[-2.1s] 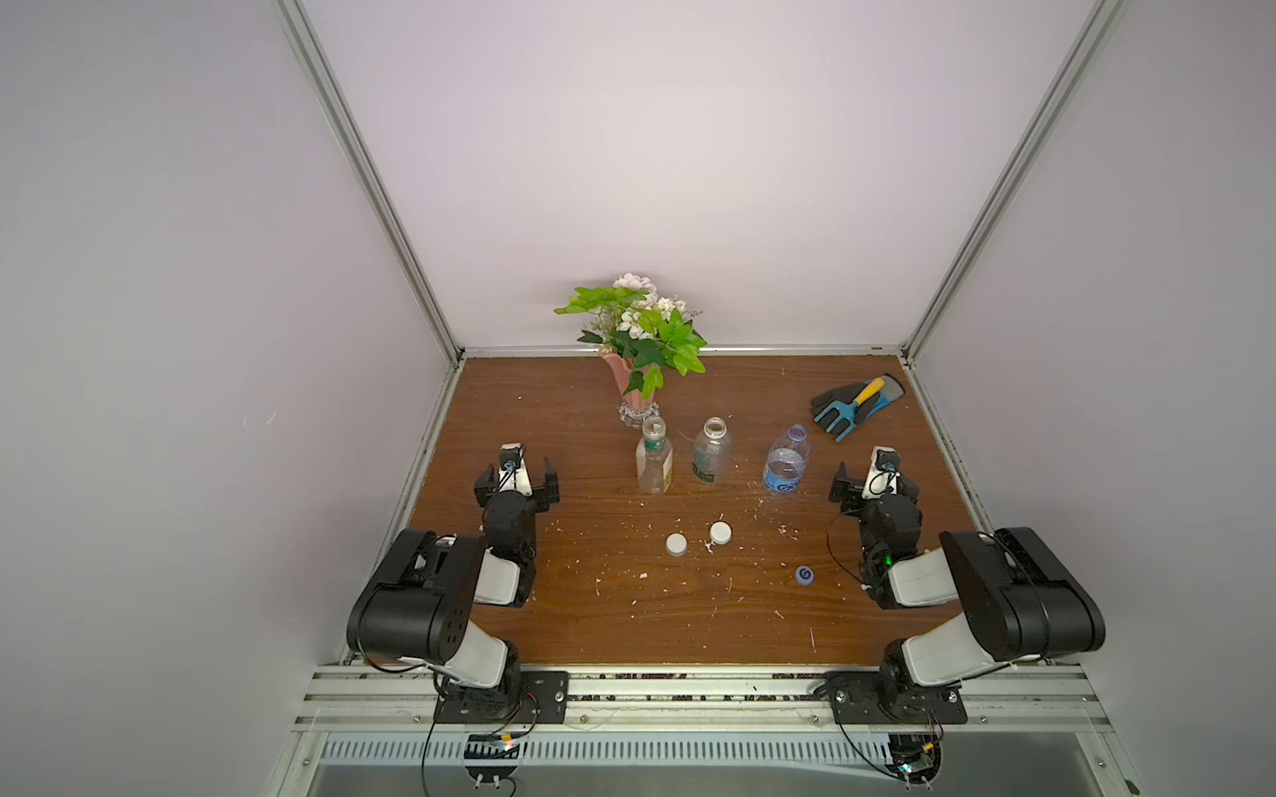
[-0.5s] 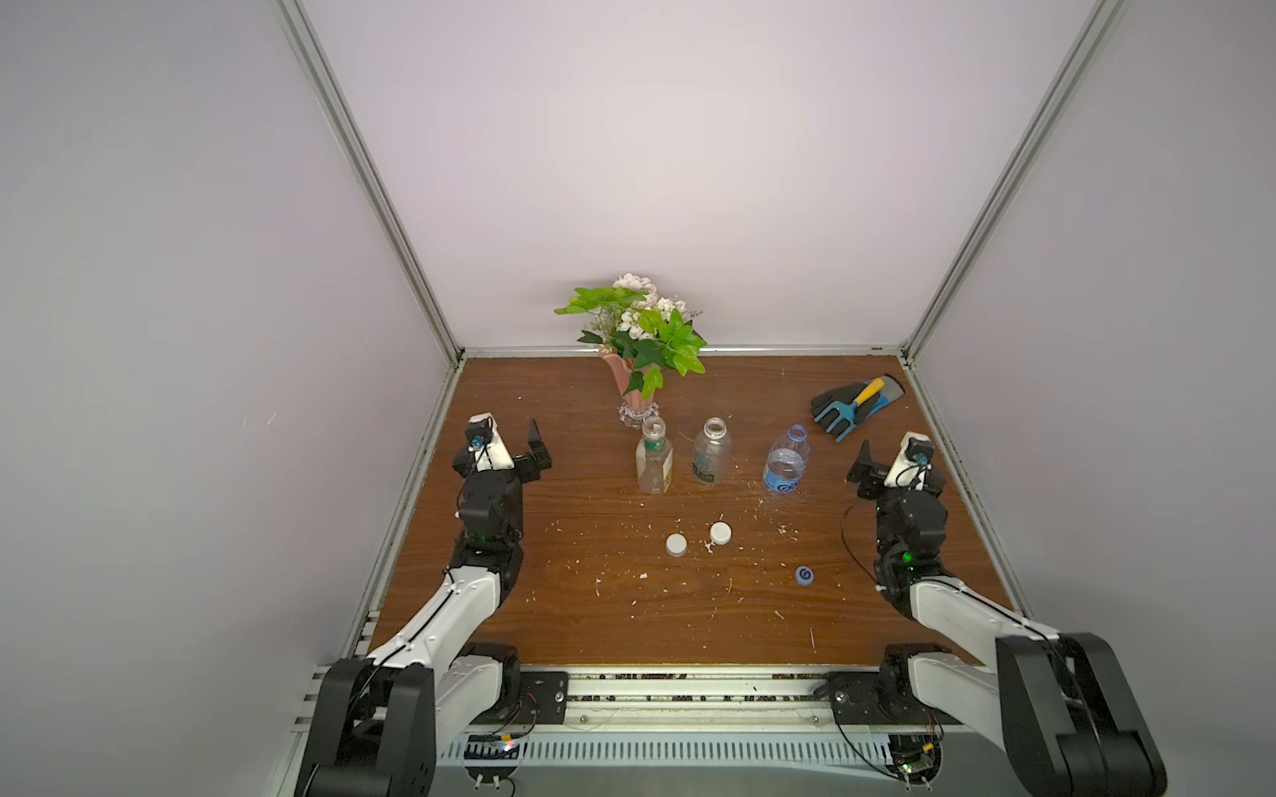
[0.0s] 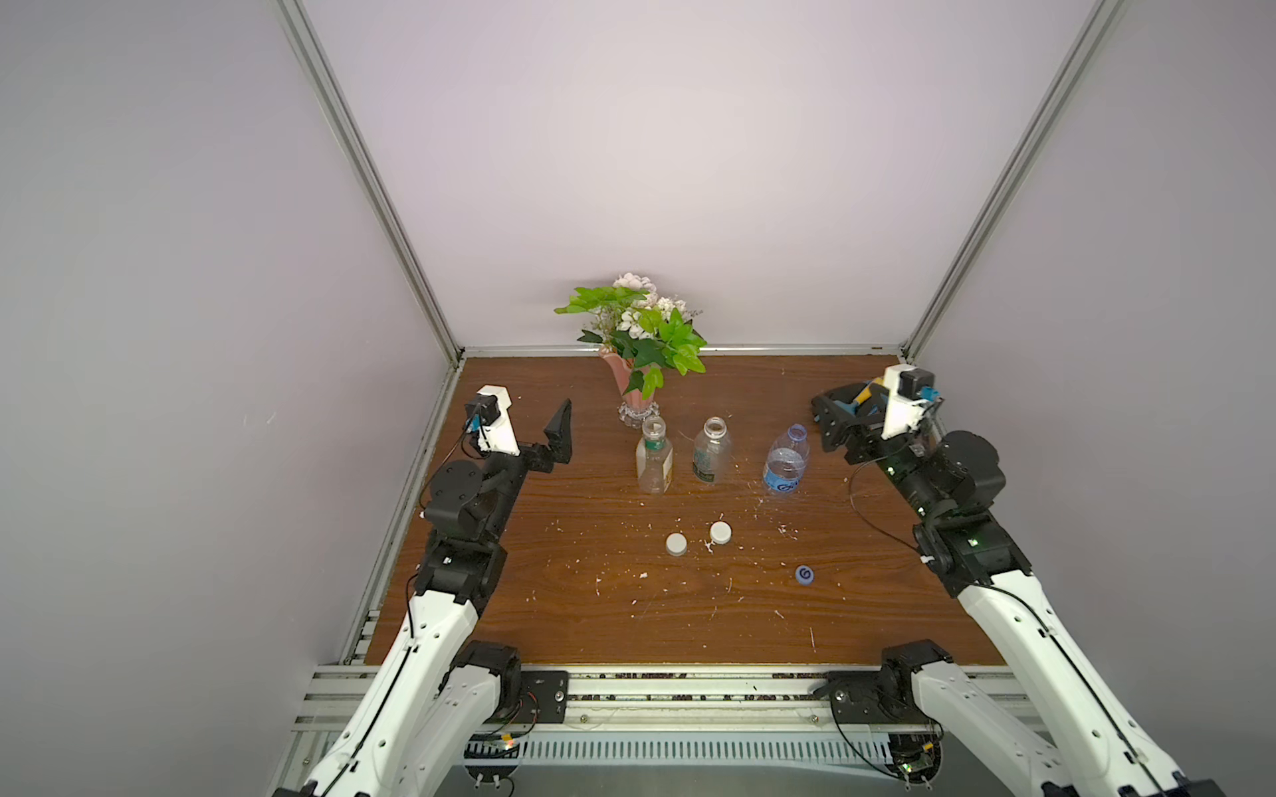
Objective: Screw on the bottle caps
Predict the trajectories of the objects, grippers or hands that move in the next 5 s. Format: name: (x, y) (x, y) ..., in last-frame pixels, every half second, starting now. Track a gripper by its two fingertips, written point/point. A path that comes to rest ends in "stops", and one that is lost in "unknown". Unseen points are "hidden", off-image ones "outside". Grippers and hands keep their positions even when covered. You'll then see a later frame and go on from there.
white bottle cap: (676, 544) (676, 544) (676, 544) (676, 544) hidden hidden hidden hidden hidden hidden (726, 505)
robot's left gripper: (514, 394)/(568, 402) (518, 406)/(572, 419) (520, 412)/(574, 423) (520, 412)/(573, 423) (522, 413)/(575, 424) (525, 414)/(577, 425) (530, 415)/(580, 427) (533, 416)/(582, 428) (536, 418)/(585, 430) (562, 423)/(606, 441) (623, 430)/(664, 452)
robot's right gripper: (815, 399)/(865, 387) (689, 511)/(722, 476) (688, 530)/(724, 497) (687, 529)/(718, 501) (668, 548)/(692, 523) (669, 555)/(689, 536) (669, 555)/(688, 538) (666, 550)/(683, 535) (668, 546)/(683, 534) (676, 520)/(692, 508) (720, 510)/(737, 500)

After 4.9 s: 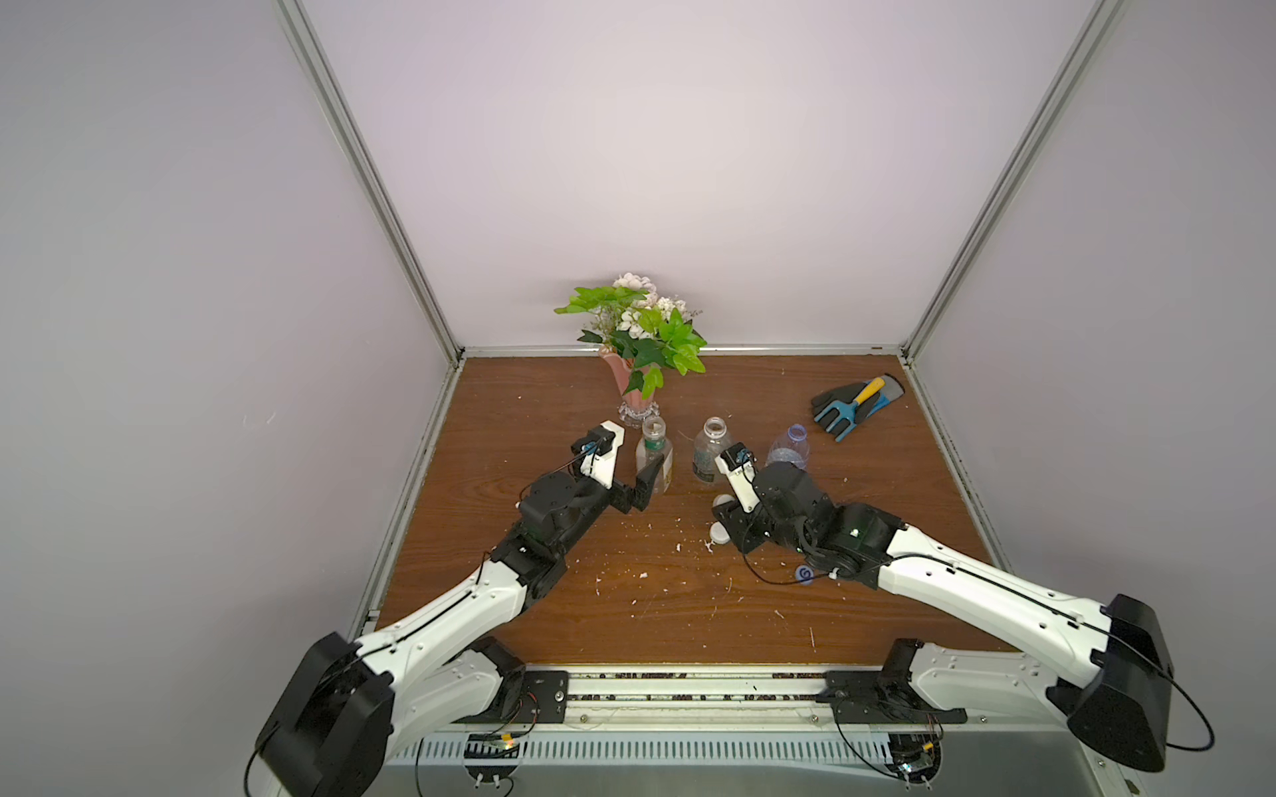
clear bottle with green label: (654, 456) (654, 457) (654, 459) (654, 462) (660, 486) (670, 529) (675, 543) (680, 547) stops
white bottle cap: (722, 504) (738, 507) (740, 510) (740, 512) (734, 504) (715, 504) (697, 510) (688, 509) stops
robot's left gripper: (618, 431)/(660, 454) (637, 423)/(671, 441) (644, 426)/(669, 439) (650, 431)/(664, 438) (647, 456)/(661, 465) (664, 503)/(677, 515) (669, 513)/(681, 526) (674, 516)/(686, 530) (676, 526)/(693, 549) stops
robot's right gripper: (714, 510)/(731, 499) (732, 515)/(749, 505) (733, 516)/(750, 507) (733, 518)/(750, 509) (727, 511)/(743, 500) (709, 506)/(724, 493) (691, 517)/(704, 502) (681, 518)/(694, 503) stops

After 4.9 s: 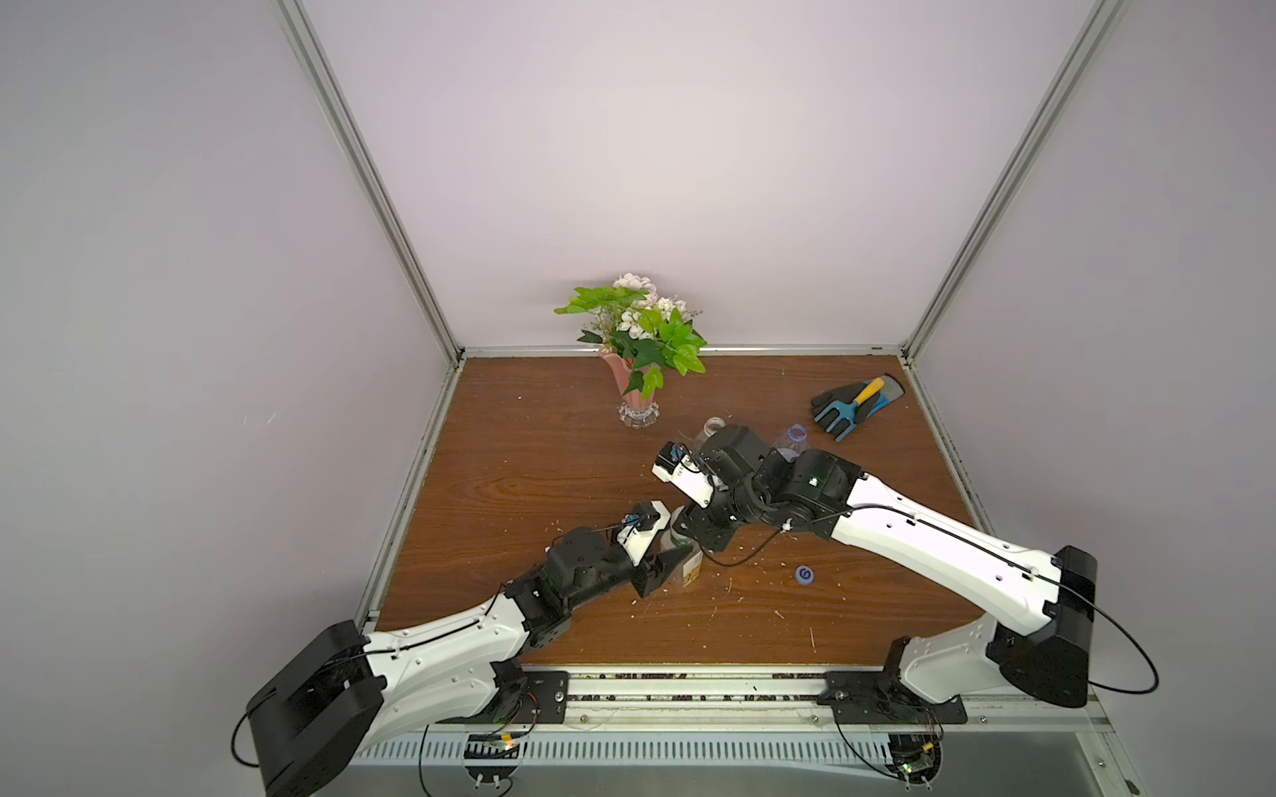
robot's right gripper: (676, 525)/(689, 508) (676, 526)/(689, 508) (675, 529)/(690, 507) (669, 525)/(691, 494) (676, 508)/(706, 472) (678, 514)/(709, 478) (676, 510)/(707, 475) (682, 498)/(715, 464) (686, 508)/(718, 475) (686, 523)/(704, 479) (690, 550)/(688, 503)

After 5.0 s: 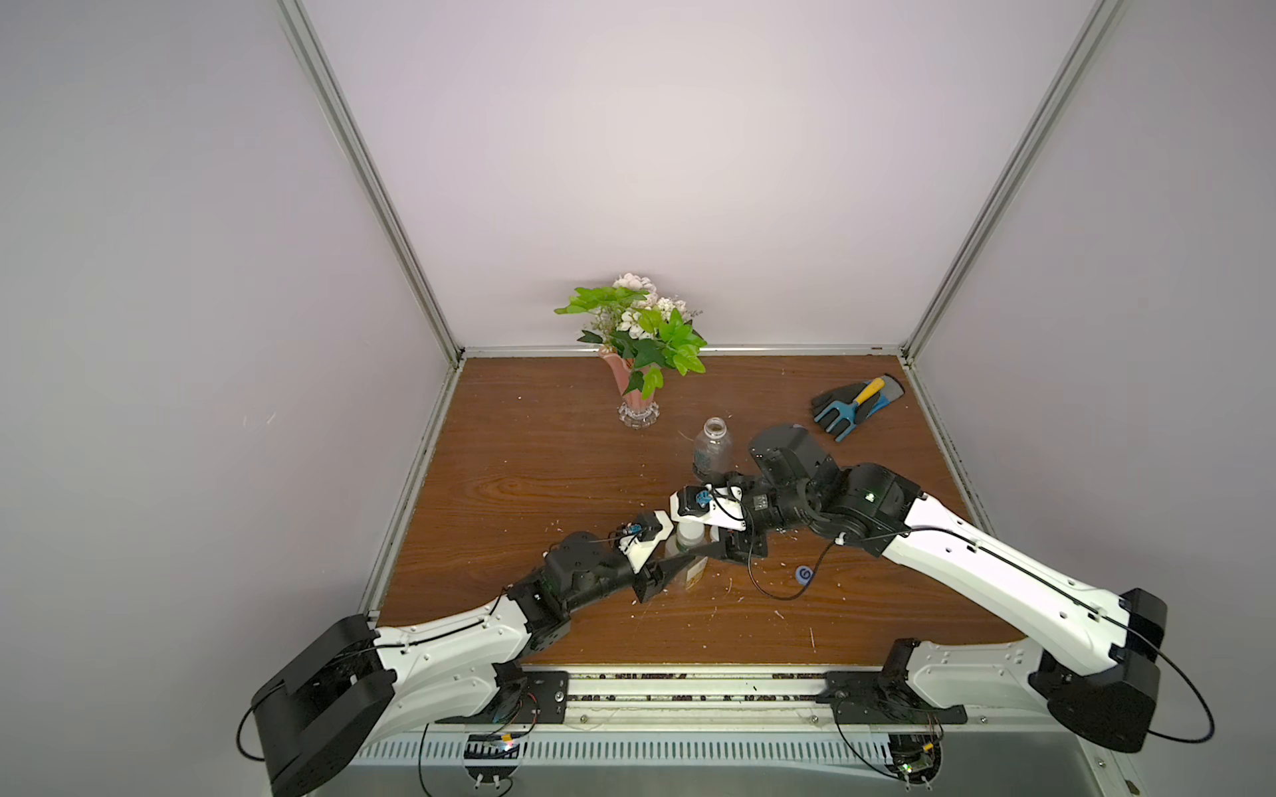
robot's right gripper: (690, 550)/(688, 503) (688, 549)/(684, 510) (691, 543)/(687, 504) (687, 544)/(684, 512) (686, 540)/(685, 516) (683, 535)/(686, 511) (688, 540)/(690, 516) (686, 538)/(689, 514) (688, 535)/(694, 513) (686, 527)/(697, 508) (680, 520)/(693, 503)

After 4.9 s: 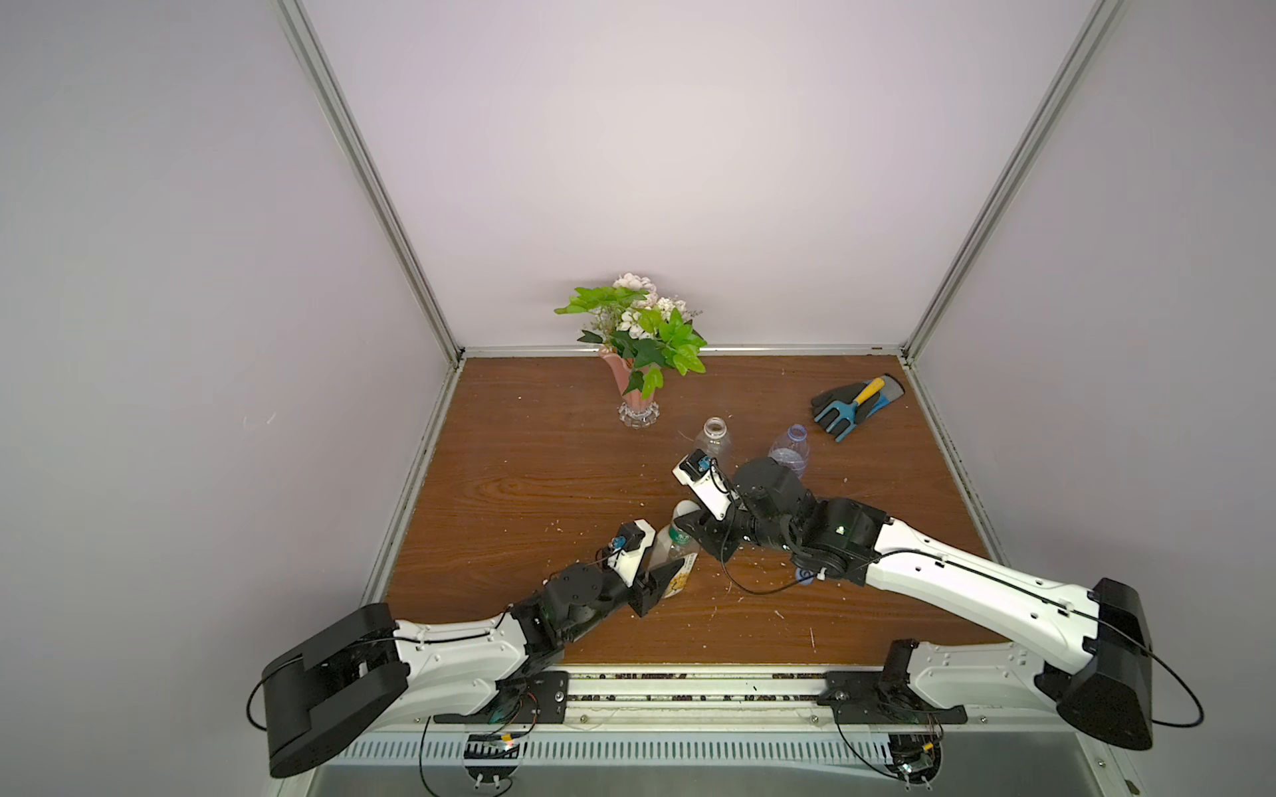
clear bottle with green label: (674, 556) (680, 562) (684, 581) (687, 593) (680, 579) (673, 565) (666, 548) (660, 528) (658, 526) (672, 552) (672, 588)
white bottle cap: (686, 514) (696, 532) (699, 559) (702, 576) (700, 560) (699, 543) (694, 521) (684, 494) (682, 490) (694, 528) (708, 580)
robot's left gripper: (662, 538)/(680, 557) (669, 535)/(700, 579) (683, 556)/(698, 620) (690, 570)/(698, 622) (693, 571)/(701, 608) (685, 552)/(696, 580) (667, 529)/(682, 550) (656, 511)/(674, 526) (658, 514)/(674, 527) (668, 545)/(679, 565) (681, 576)/(686, 602)
robot's right gripper: (679, 518)/(693, 502) (688, 544)/(695, 521) (704, 584)/(700, 557) (709, 596)/(702, 568) (712, 596)/(704, 568) (706, 568)/(705, 540) (688, 529)/(696, 506) (674, 499)/(690, 485) (673, 496)/(691, 485) (729, 536)/(748, 472) (725, 600)/(709, 550)

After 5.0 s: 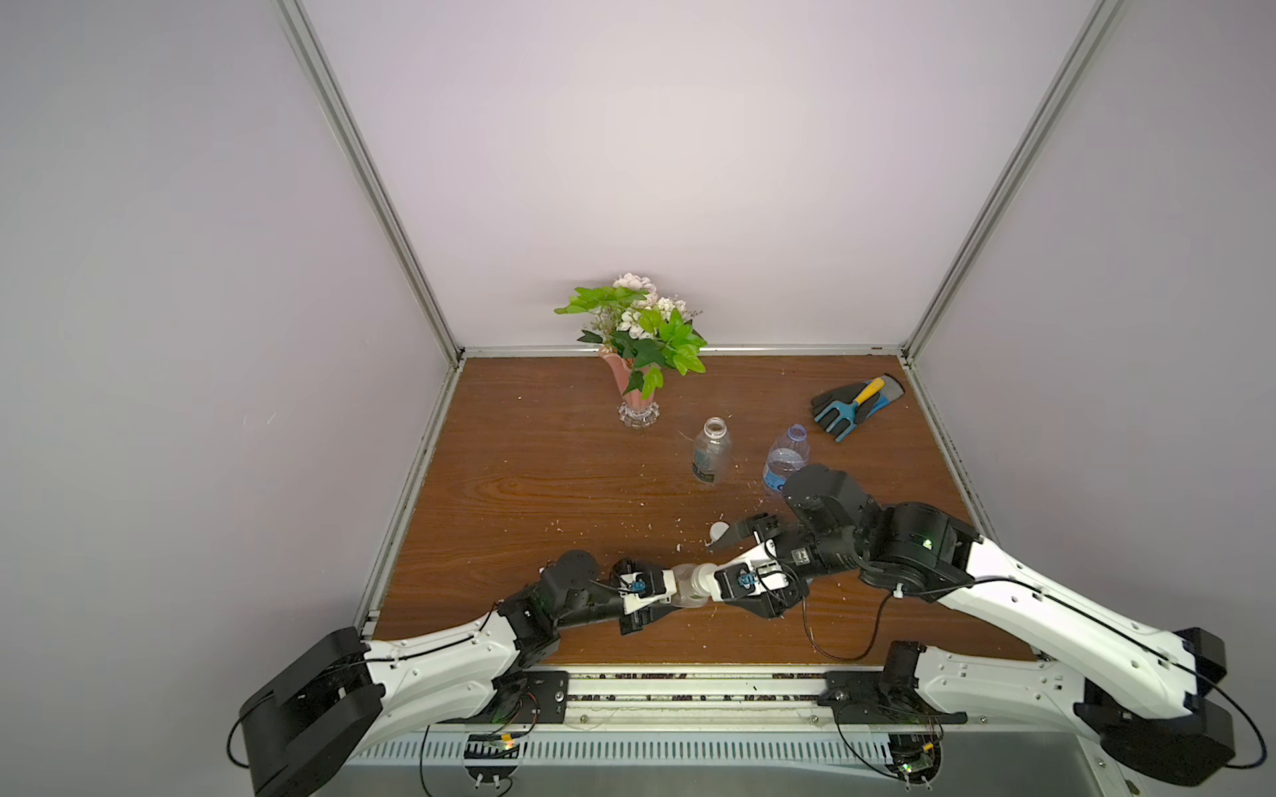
robot's right gripper: (725, 600)/(709, 550) (717, 605)/(696, 562) (716, 599)/(701, 572) (713, 596)/(701, 572) (698, 598)/(693, 570) (688, 597)/(691, 571) (681, 591)/(692, 570) (676, 582)/(697, 554) (720, 603)/(713, 543) (702, 598)/(690, 559) (700, 592)/(691, 564)

